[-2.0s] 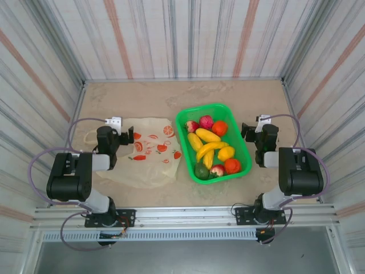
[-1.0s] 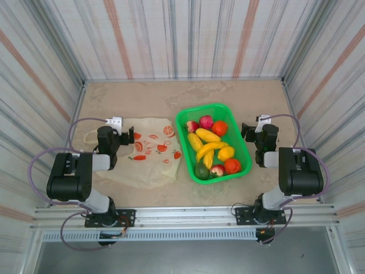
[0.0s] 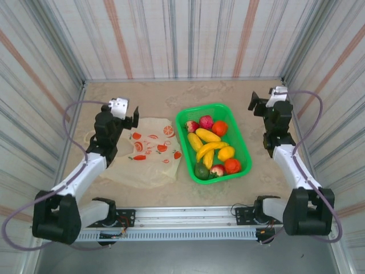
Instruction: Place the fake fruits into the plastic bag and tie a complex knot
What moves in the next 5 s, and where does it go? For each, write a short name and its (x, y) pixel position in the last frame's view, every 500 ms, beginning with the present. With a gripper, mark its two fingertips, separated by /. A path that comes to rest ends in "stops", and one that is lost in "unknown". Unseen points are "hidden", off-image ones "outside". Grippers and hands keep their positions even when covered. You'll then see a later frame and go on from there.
plastic bag with fruit print: (141, 152) (141, 152) (141, 152) (141, 152) (141, 152) (141, 152) (144, 145) (149, 129) (150, 126) stops
green plastic basket: (213, 143) (213, 143) (211, 138) (209, 132) (209, 127) (213, 121) (213, 120) (218, 116) stops
yellow banana: (210, 148) (210, 148) (209, 142) (208, 136) (208, 130) (211, 123) (211, 122) (214, 120) stops
yellow lemon: (226, 153) (226, 153) (225, 146) (224, 139) (224, 133) (226, 126) (226, 125) (230, 123) stops
yellow ridged starfruit: (208, 159) (208, 159) (208, 153) (208, 147) (209, 140) (212, 132) (213, 131) (216, 129) stops
robot's left gripper: (115, 103)/(137, 108) (124, 113)/(147, 120) (117, 144)/(139, 148) (116, 144)/(138, 149) (114, 145)/(137, 149) (99, 142)/(122, 137) (99, 134)/(122, 128) (95, 134)/(119, 129) (107, 137)/(123, 133) (108, 142)/(122, 142) (113, 141)/(115, 141)
robot's right gripper: (253, 93)/(275, 96) (209, 105)/(226, 102) (188, 168)/(202, 161) (188, 166)/(194, 163) (193, 146)/(201, 142) (162, 153)/(166, 150) (167, 161)/(169, 160) (175, 126)/(180, 123) (174, 116)/(180, 113) (170, 135)/(177, 128) (168, 137)/(174, 130)

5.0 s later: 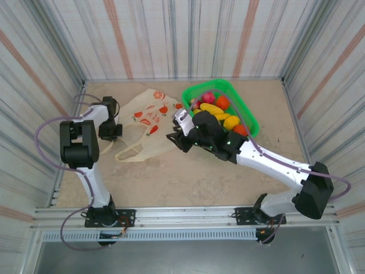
plastic bag with fruit print: (149, 126) (148, 124) (137, 128) (143, 134) (138, 90) (153, 114) (155, 118) (157, 121) (159, 122) (161, 120) (161, 119)
robot's left gripper: (113, 141)/(115, 141) (115, 119)/(115, 119) (116, 111)/(116, 111) (126, 107)/(126, 107) (130, 110)/(130, 110) (139, 109)/(139, 109) (142, 109)/(142, 109) (142, 111)/(142, 111) (139, 121)/(147, 115) (148, 128)/(156, 127) (147, 119)/(157, 120)
robot's right gripper: (168, 136)/(174, 130) (164, 130)/(171, 125) (143, 127)/(158, 118) (131, 126)/(145, 119) (157, 100)/(167, 96) (164, 109)/(170, 106) (150, 110)/(152, 110) (147, 117)/(147, 117) (145, 111)/(145, 111) (142, 109)/(142, 109) (142, 109)/(142, 109)

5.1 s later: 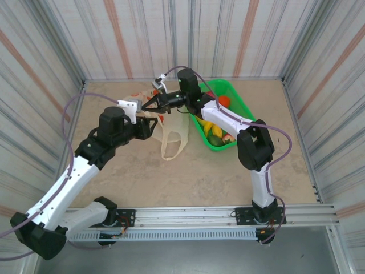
plastic bag with fruit print: (161, 119) (161, 119) (162, 121) (162, 125) (160, 131) (159, 131) (159, 131) (159, 132) (157, 132) (156, 136) (154, 140)
yellow banana: (214, 121) (214, 121) (214, 121) (214, 121) (214, 121) (215, 119) (216, 118) (204, 93) (148, 111) (144, 118) (140, 126)
robot's left gripper: (146, 119)/(156, 120) (152, 120)/(161, 121) (152, 118)/(152, 118) (142, 118)/(142, 118) (143, 126)/(143, 126) (146, 127)/(146, 127) (141, 127)/(141, 127) (139, 127)/(139, 127) (137, 127)/(137, 127) (138, 123)/(138, 123) (135, 114)/(135, 114)
robot's right gripper: (142, 109)/(142, 109) (141, 108)/(141, 108) (144, 106)/(147, 109) (173, 93)/(174, 93) (210, 108)/(219, 111) (212, 111)/(221, 120) (213, 113)/(216, 116) (200, 92)/(203, 95) (146, 118)/(148, 116) (136, 126)/(138, 123) (138, 136)/(140, 133)

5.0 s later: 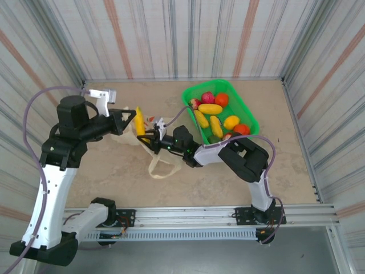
plastic bag with fruit print: (154, 140) (153, 117) (154, 120) (155, 125) (156, 125) (160, 131) (161, 126) (155, 127) (163, 129) stops
yellow banana: (140, 126) (155, 115) (158, 119) (154, 129) (156, 130) (167, 134) (168, 129) (164, 134) (170, 131) stops
robot's left gripper: (135, 113)/(135, 113) (129, 108)/(129, 108) (138, 103)/(138, 103) (136, 93)/(136, 93) (139, 102)/(139, 102) (137, 113)/(137, 113) (137, 119)/(137, 119) (141, 128)/(141, 128) (152, 129)/(152, 129) stops
robot's right gripper: (138, 136)/(141, 133) (158, 123)/(161, 119) (160, 126)/(162, 121) (161, 140)/(161, 135) (160, 131)/(164, 116) (168, 131)/(171, 122) (168, 111)/(168, 111) (167, 96)/(167, 96) (168, 103)/(174, 100) (211, 105)/(231, 108) (222, 116)/(238, 120)

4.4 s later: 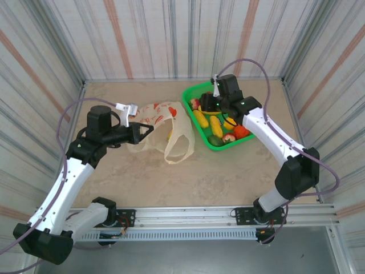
plastic bag with fruit print: (165, 129) (165, 129) (165, 129) (165, 129) (164, 129) (162, 130) (161, 127) (161, 122) (160, 122) (162, 121) (163, 123)
yellow lemon: (231, 122) (230, 122) (229, 121) (228, 121) (218, 115) (188, 120) (165, 136) (163, 123) (161, 123) (163, 118) (164, 117)
robot's left gripper: (153, 129)/(153, 129) (153, 128)/(153, 128) (152, 130)/(152, 130) (152, 130)/(152, 130) (149, 130)/(149, 130) (144, 129)/(144, 129) (144, 128)/(144, 128) (143, 124)/(143, 124) (144, 118)/(144, 118) stops
robot's right gripper: (199, 101)/(213, 101) (223, 118)/(239, 122) (225, 117)/(239, 122) (223, 116)/(234, 122) (223, 112)/(233, 117) (172, 120)/(180, 118) (154, 137)/(162, 135) (156, 118)/(167, 118) (147, 110)/(167, 111) (152, 116)/(171, 116) (159, 104)/(176, 102)

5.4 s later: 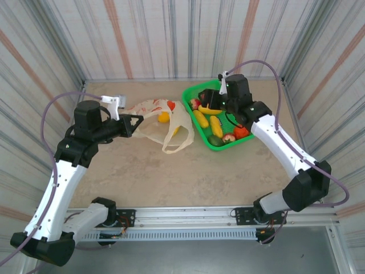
plastic bag with fruit print: (164, 123) (165, 124) (165, 124) (165, 124) (165, 124) (164, 126) (162, 127) (161, 128) stops
yellow banana: (176, 127) (176, 128) (176, 128) (176, 128) (176, 128) (176, 129) (175, 131) (174, 133) (173, 134) stops
yellow lemon: (164, 117) (164, 118) (164, 118) (164, 118) (164, 118) (163, 120) (161, 121) (159, 122) stops
yellow ridged starfruit: (216, 127) (216, 127) (216, 127) (217, 124) (210, 109) (174, 111) (170, 118) (166, 125) (164, 130) stops
robot's right gripper: (199, 96)/(215, 97) (212, 122)/(225, 122) (209, 123)/(221, 122) (212, 126)/(220, 126) (210, 100)/(217, 100) (161, 113)/(166, 109) (150, 123)/(155, 117) (148, 133)/(155, 121) (151, 128)/(156, 118) (176, 108)/(182, 101) (205, 99)/(214, 102)

